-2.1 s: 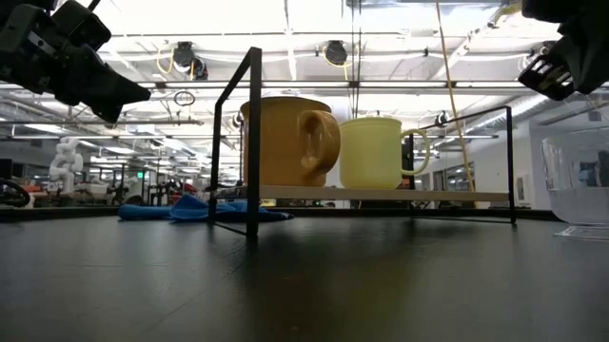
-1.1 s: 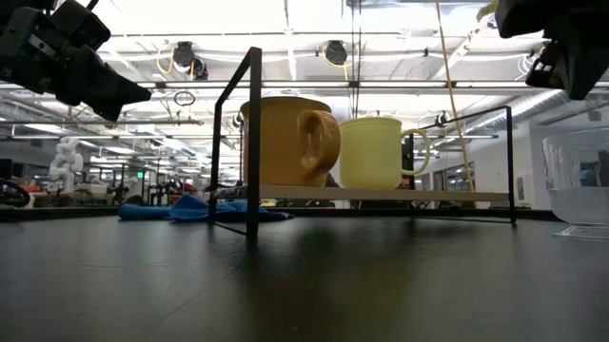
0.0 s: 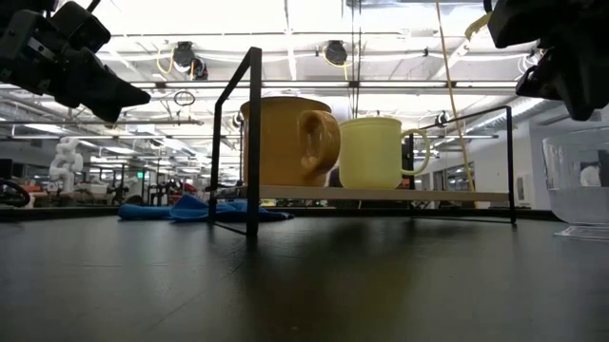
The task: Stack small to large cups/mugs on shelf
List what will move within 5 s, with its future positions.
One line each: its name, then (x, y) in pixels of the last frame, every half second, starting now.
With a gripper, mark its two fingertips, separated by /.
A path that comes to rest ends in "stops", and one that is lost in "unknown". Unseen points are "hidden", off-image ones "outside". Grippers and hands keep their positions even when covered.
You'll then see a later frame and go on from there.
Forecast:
clear plastic mug: (596, 184) (596, 184) (596, 184) (599, 183) (602, 177) (592, 156) (570, 120) (562, 131) (559, 136) (554, 133) (554, 151)
right gripper: (579, 121)/(598, 108) (558, 127)/(582, 111) (575, 158)/(601, 147) (580, 172)/(602, 187) (574, 165)/(581, 165) (559, 150)/(567, 150) (536, 116)/(546, 115) (541, 122)/(550, 122) (546, 126)/(556, 128) (543, 121)/(552, 122) (545, 139)/(555, 141)

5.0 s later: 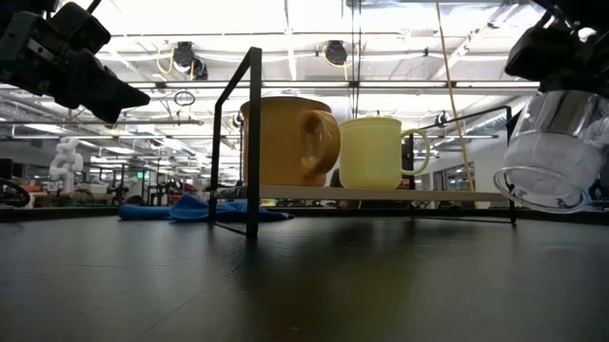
clear plastic mug: (554, 151) (529, 126) (511, 107) (486, 118) (468, 138) (455, 154) (445, 159) (439, 161) stops
right gripper: (545, 139)/(555, 141) (523, 118)/(532, 120) (503, 102)/(511, 104) (476, 114)/(481, 114) (455, 132)/(459, 132) (442, 145)/(446, 145) (432, 149)/(436, 149) (426, 151)/(430, 151) (425, 151)/(430, 151) (422, 145)/(431, 145) (418, 129)/(424, 128)

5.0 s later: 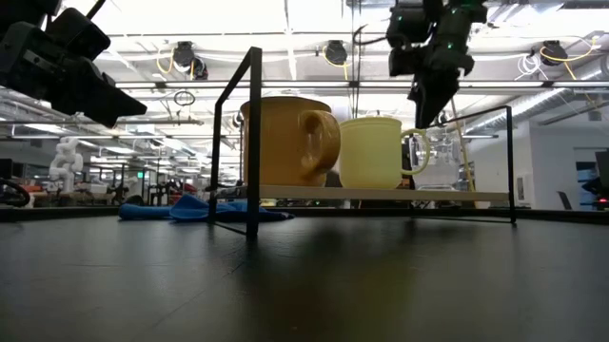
left gripper: (146, 109)/(111, 127) (145, 97)/(114, 121) (147, 68)/(122, 94) (147, 65)/(123, 94) (149, 63)/(122, 94) (144, 72)/(122, 102) (142, 76)/(122, 111) (140, 81)/(121, 114) (142, 81)/(121, 115) (147, 79)/(120, 114) (156, 86)/(122, 114)
right gripper: (418, 129)/(424, 128) (438, 61)/(462, 55) (478, 55)/(510, 62) (488, 55)/(521, 78) (460, 45)/(496, 85) (456, 71)/(480, 121) (462, 75)/(479, 119) (462, 86)/(480, 124) (465, 83)/(479, 123) (472, 76)/(479, 121) (474, 71)/(477, 116)

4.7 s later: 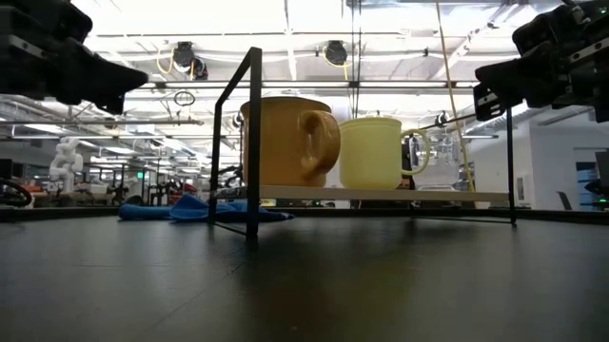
left gripper: (148, 78)/(120, 113) (159, 90)/(123, 114) (163, 95)/(130, 118) (167, 99)/(137, 122) (159, 88)/(134, 117) (151, 75)/(130, 111) stops
right gripper: (475, 73)/(479, 120) (473, 70)/(477, 114) (467, 69)/(475, 114) (460, 69)/(472, 114) (462, 67)/(472, 113) (465, 64)/(472, 112) stops

